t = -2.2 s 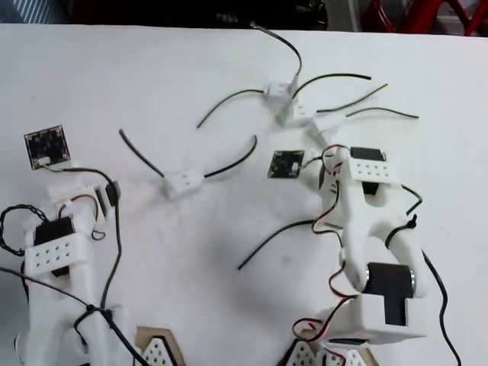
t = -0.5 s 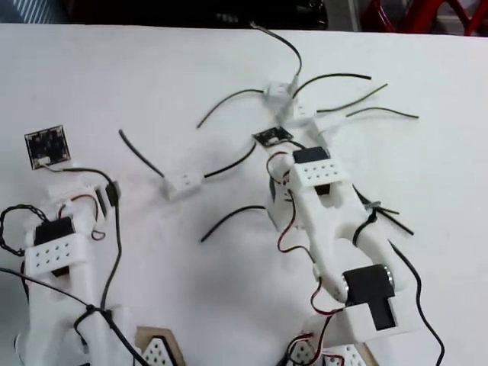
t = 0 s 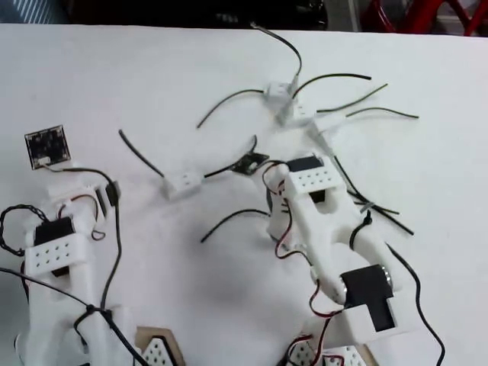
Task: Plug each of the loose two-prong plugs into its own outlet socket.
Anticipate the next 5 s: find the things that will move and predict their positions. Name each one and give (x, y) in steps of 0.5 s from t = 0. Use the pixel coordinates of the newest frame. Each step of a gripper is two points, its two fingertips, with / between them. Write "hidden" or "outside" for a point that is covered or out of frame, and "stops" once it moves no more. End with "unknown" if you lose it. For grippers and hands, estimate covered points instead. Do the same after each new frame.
white two-prong plug with black wire: (280, 219) (283, 224) (283, 230) (283, 224) (278, 220) (266, 210) (251, 191) (231, 179) (216, 188) (219, 196) (266, 181)
left gripper: (85, 196)/(116, 192) (85, 196)/(116, 192) (85, 196)/(116, 192) (85, 196)/(116, 192) (85, 196)/(116, 192) (88, 195)/(119, 191) (92, 193)/(123, 189) (121, 176)/(158, 176) (146, 167)/(186, 170) (166, 167)/(214, 179) (185, 166)/(232, 181)
right gripper: (278, 225)/(284, 212) (281, 230)/(287, 217) (281, 236)/(288, 223) (280, 229)/(289, 217) (275, 226)/(284, 214) (261, 216)/(272, 207) (242, 198)/(257, 191) (222, 183)/(241, 178) (206, 191)/(227, 185) (209, 197)/(230, 191) (256, 178)/(273, 175)

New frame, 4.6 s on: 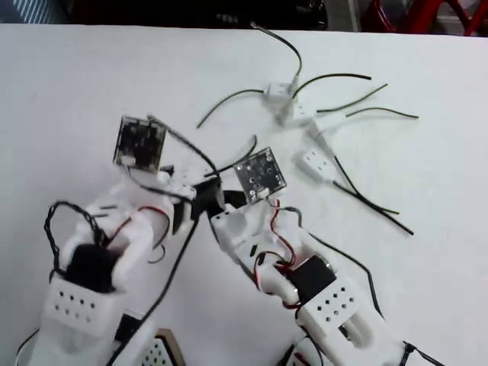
white two-prong plug with black wire: (220, 197) (278, 177) (335, 157) (392, 136) (401, 136) stops
left gripper: (169, 168)/(220, 181) (189, 165)/(235, 181) (208, 163)/(251, 180) (227, 160)/(267, 179) (283, 146)/(319, 166) (301, 154)/(332, 172) (292, 153)/(317, 168) (300, 151)/(325, 165) (312, 164)/(340, 183) (308, 166)/(333, 182) (309, 167)/(331, 183)
right gripper: (210, 197)/(231, 191) (267, 174)/(284, 170) (323, 150)/(337, 149) (380, 126)/(390, 128) (390, 125)/(399, 127) stops

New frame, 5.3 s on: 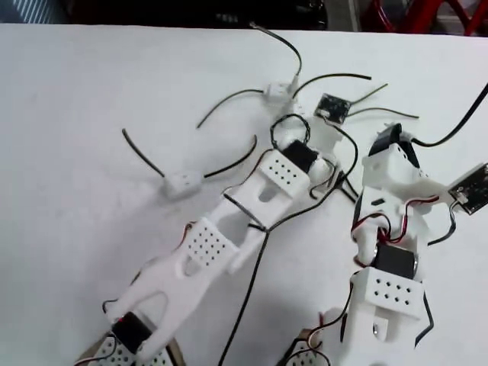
white outlet socket with black wire: hidden hidden (324, 162) (316, 159) (312, 157) (314, 158) (316, 159) (305, 154) (302, 159) (303, 166) hidden
left gripper: (318, 168)/(342, 183) (317, 163)/(339, 178) (316, 158)/(337, 173) (305, 157)/(323, 170) (300, 157)/(318, 169) (304, 151)/(326, 162) (305, 152)/(327, 163) (293, 150)/(313, 160) (290, 156)/(311, 164) (294, 164)/(313, 172) (286, 169)/(306, 175)

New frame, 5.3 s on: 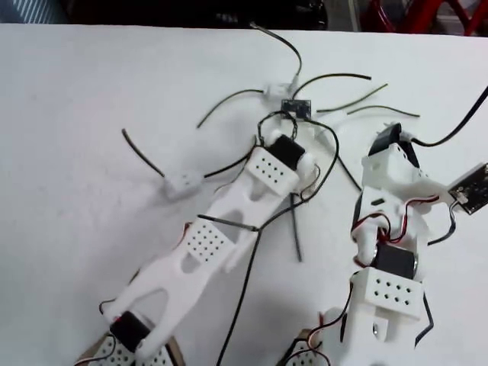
white two-prong plug with black wire: (403, 136) (403, 136) (403, 136) (403, 136) (382, 131) (341, 138) (334, 140) (334, 140) (334, 140) (327, 145) (288, 166)
white outlet socket with black wire: hidden hidden hidden hidden (204, 221) (187, 223) (183, 219) (191, 216) (210, 217) (215, 215) (216, 215)
left gripper: (281, 172)/(302, 177) (274, 174)/(295, 177) (259, 191)/(281, 197) (242, 213)/(263, 224) (200, 215)/(220, 229) (180, 216)/(205, 232) (173, 212)/(207, 229) (182, 209)/(211, 224) (205, 209)/(228, 224) (211, 197)/(232, 211) (167, 204)/(185, 212)
right gripper: (392, 125)/(401, 127) (392, 125)/(401, 127) (392, 125)/(401, 127) (392, 125)/(401, 127) (372, 121)/(382, 127) (331, 131)/(343, 138) (324, 133)/(337, 140) (324, 133)/(337, 140) (324, 133)/(337, 140) (317, 138)/(331, 145) (277, 162)/(293, 163)

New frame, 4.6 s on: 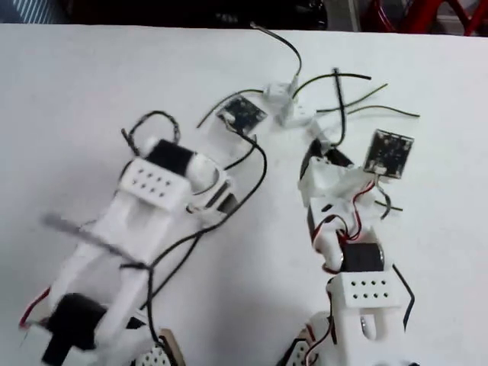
white two-prong plug with black wire: (325, 147) (274, 173) (237, 192) (228, 197) (229, 198) (230, 194) (228, 193) (228, 193) (233, 201) (233, 200) (237, 203)
left gripper: (211, 194)/(233, 207) (152, 208)/(167, 214) (115, 221)/(127, 222) (113, 229)/(125, 229) stops
right gripper: (315, 140)/(329, 146) (264, 169)/(280, 169) (227, 190)/(244, 185) (217, 197)/(233, 192) (219, 199)/(234, 194) (221, 194)/(237, 190) (219, 194)/(234, 190) (219, 196)/(234, 190) (224, 203)/(239, 197) (224, 202)/(239, 196) (227, 204)/(243, 198)

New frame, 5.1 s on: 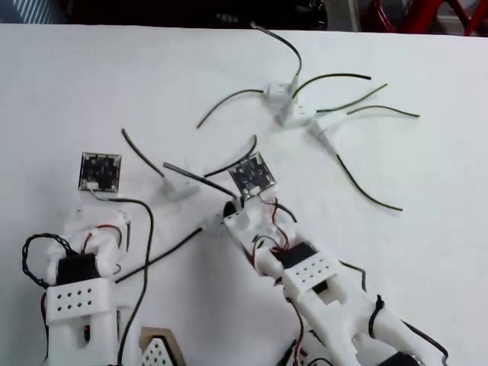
white two-prong plug with black wire: (238, 204) (235, 206) (231, 207) stops
left gripper: (113, 230)/(125, 231) (113, 230)/(125, 231) (113, 230)/(125, 231) (113, 230)/(125, 231) (114, 230)/(126, 231) (115, 230)/(127, 232) (116, 230)/(128, 232) (119, 230)/(131, 231) (116, 230)/(128, 231) (120, 239)/(131, 241) (124, 250)/(134, 251)
right gripper: (228, 204)/(244, 199) (224, 203)/(240, 199) (221, 205)/(237, 200) (221, 209)/(236, 203) (220, 212)/(236, 204) (227, 214)/(243, 204) (260, 217)/(272, 213) (279, 224)/(288, 222) (278, 226)/(287, 225) (280, 241)/(289, 239) (282, 253)/(291, 251)

